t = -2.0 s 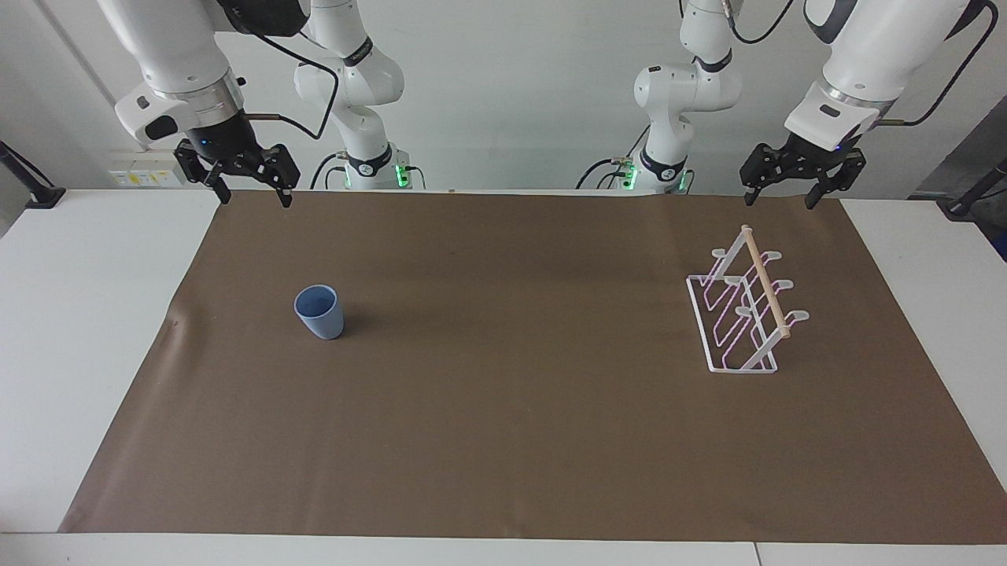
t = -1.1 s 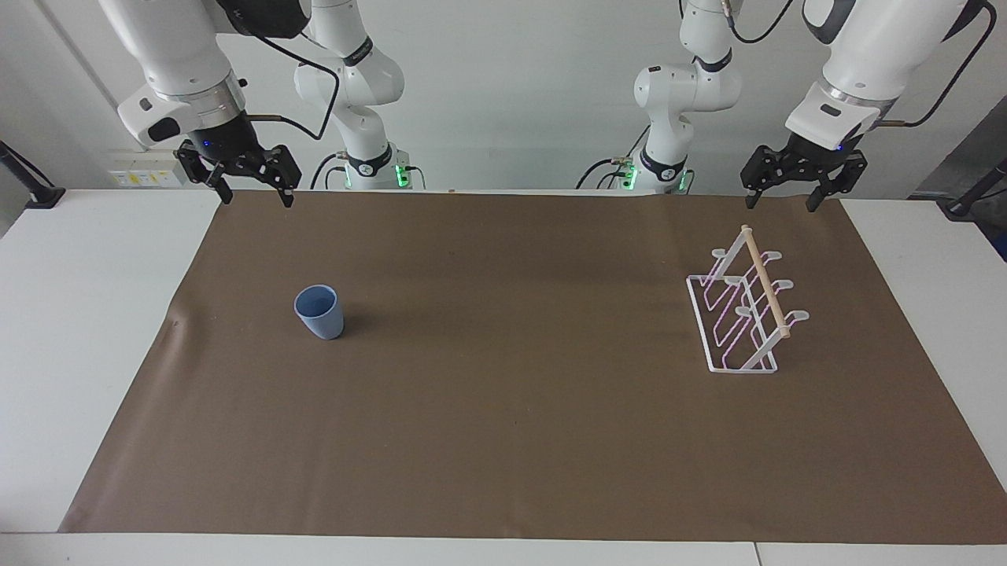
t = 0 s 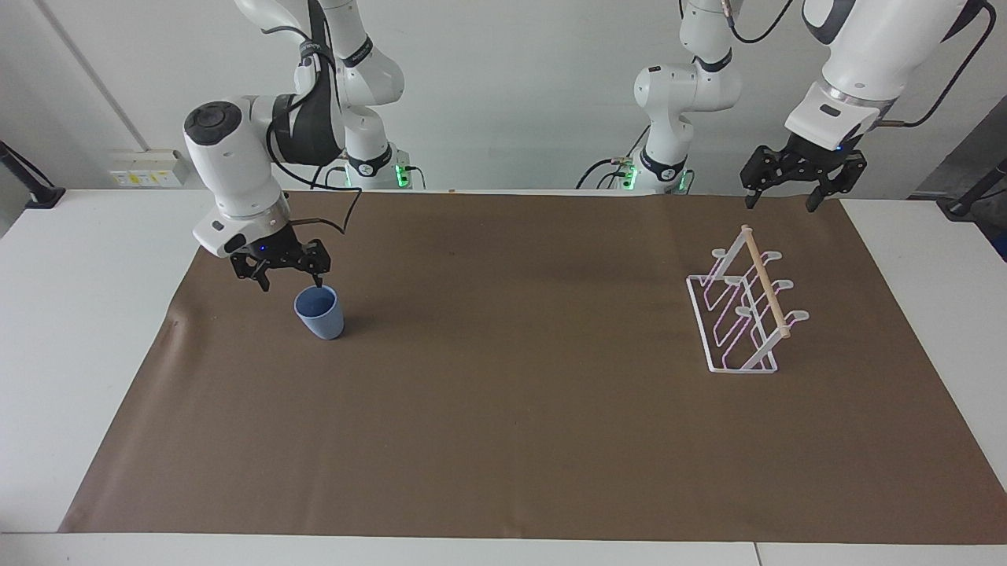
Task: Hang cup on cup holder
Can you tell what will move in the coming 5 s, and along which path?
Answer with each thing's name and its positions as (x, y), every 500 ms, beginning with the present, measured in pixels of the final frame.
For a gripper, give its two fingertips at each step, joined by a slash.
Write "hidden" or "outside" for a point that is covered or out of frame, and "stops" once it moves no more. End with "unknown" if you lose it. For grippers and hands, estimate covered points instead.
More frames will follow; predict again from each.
blue cup: (319, 311) (319, 311) (319, 311) (320, 311) (330, 307) (363, 283) (413, 247) (473, 215) (535, 193) (571, 185) (577, 184)
robot's left gripper: (752, 204)/(809, 206) (752, 204)/(809, 206) (752, 204)/(808, 206) (752, 204)/(808, 207) (751, 204)/(808, 207) (752, 204)/(808, 206) (762, 203)/(819, 204) (761, 200)/(820, 209) (728, 198)/(779, 228) (664, 179)/(695, 217) (630, 175)/(649, 212)
robot's right gripper: (269, 287)/(318, 283) (269, 302)/(316, 294) (278, 310)/(318, 303) (290, 310)/(311, 306) (310, 306)/(312, 306) (332, 288)/(334, 288) (391, 260)/(392, 259) (452, 225)/(452, 224) (519, 201)/(520, 200) (554, 194)/(554, 193) (555, 194)/(555, 193)

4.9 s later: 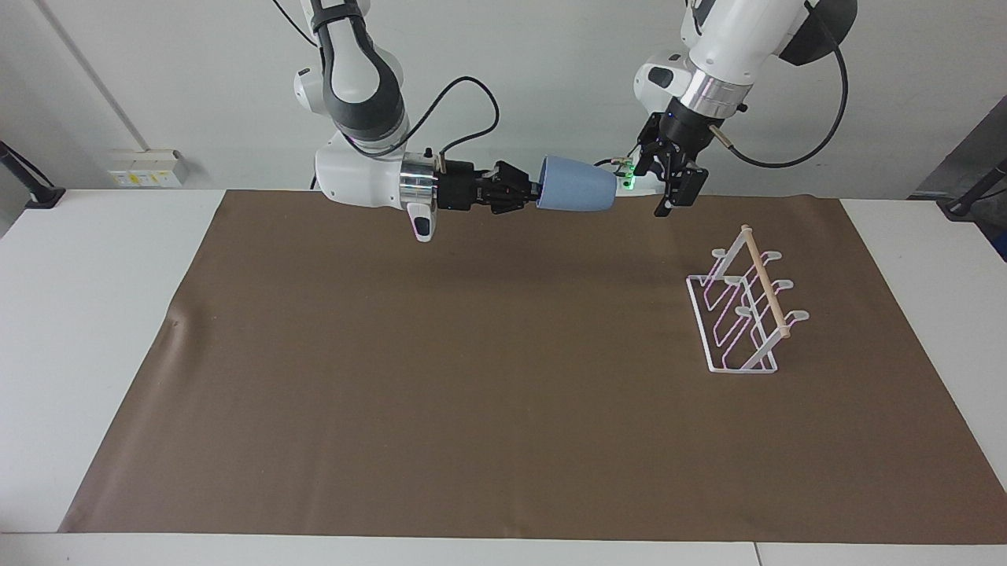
blue cup: (577, 184) (576, 184) (576, 184) (574, 186) (572, 186) (567, 189) (567, 192) (595, 198) (630, 208) (701, 235) (754, 271)
robot's left gripper: (640, 176)/(661, 214) (616, 176)/(633, 211) (607, 175)/(626, 210) (583, 177)/(603, 212) (573, 182)/(591, 211) (570, 181)/(590, 210) (570, 180)/(588, 208) (605, 185)/(624, 212) (679, 199)/(702, 221) (727, 217)/(751, 239) (763, 252)/(782, 276)
robot's right gripper: (555, 194)/(556, 193) (554, 194)/(555, 193) (554, 194)/(555, 193) (554, 195)/(554, 194) (552, 196)/(553, 195) (550, 197)/(550, 195) (542, 205)/(547, 189) (481, 240)/(496, 219) (402, 273)/(438, 257) (328, 273)/(375, 269) (270, 258)/(317, 261)

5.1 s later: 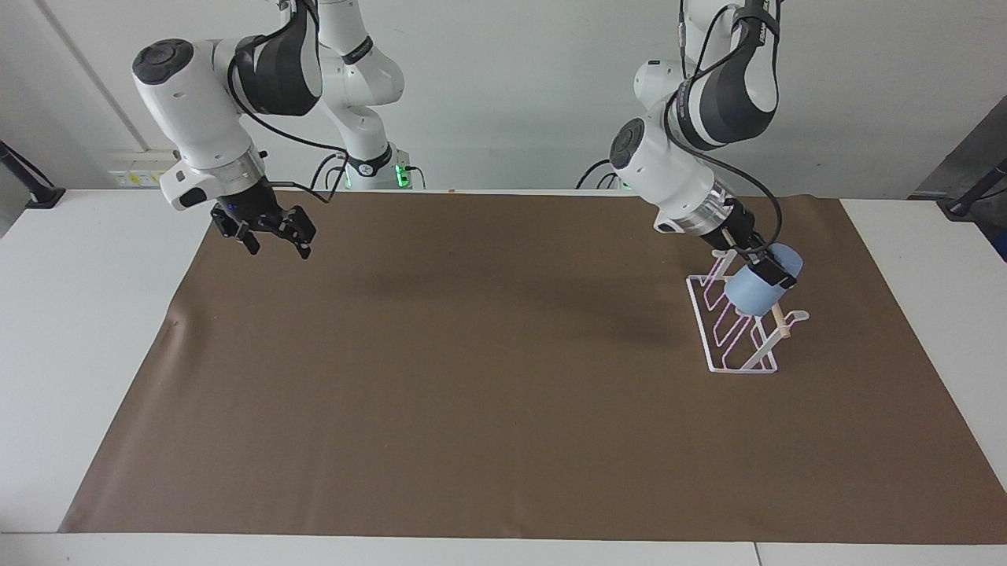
blue cup: (763, 280) (754, 289) (750, 293) (737, 317) (727, 325) stops
robot's left gripper: (773, 257)/(791, 282) (766, 267)/(781, 293) (762, 272)/(775, 298) (765, 272)/(781, 303) (764, 271)/(782, 304) (748, 255)/(777, 287) (724, 255)/(766, 281) (717, 252)/(771, 268) (734, 235)/(790, 244) (746, 207)/(803, 211) (775, 200)/(832, 203)
robot's right gripper: (260, 252)/(307, 256) (217, 197)/(270, 201) (237, 204)/(292, 209) (224, 195)/(281, 201) (226, 197)/(284, 202) stops

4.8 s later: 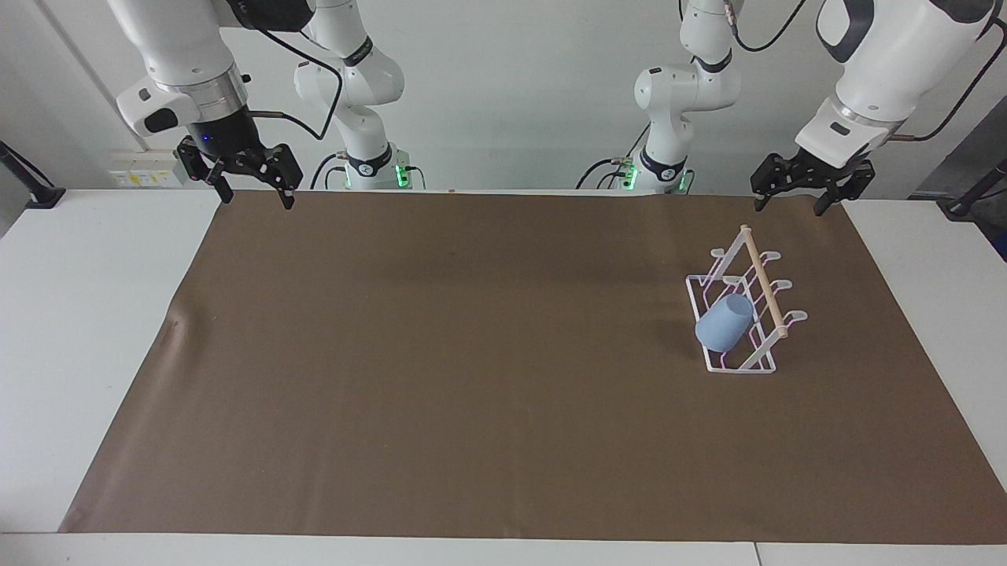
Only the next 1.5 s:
robot's left gripper: (765, 206)/(820, 209) (775, 200)/(831, 202) (775, 200)/(831, 202) (788, 200)/(843, 201)

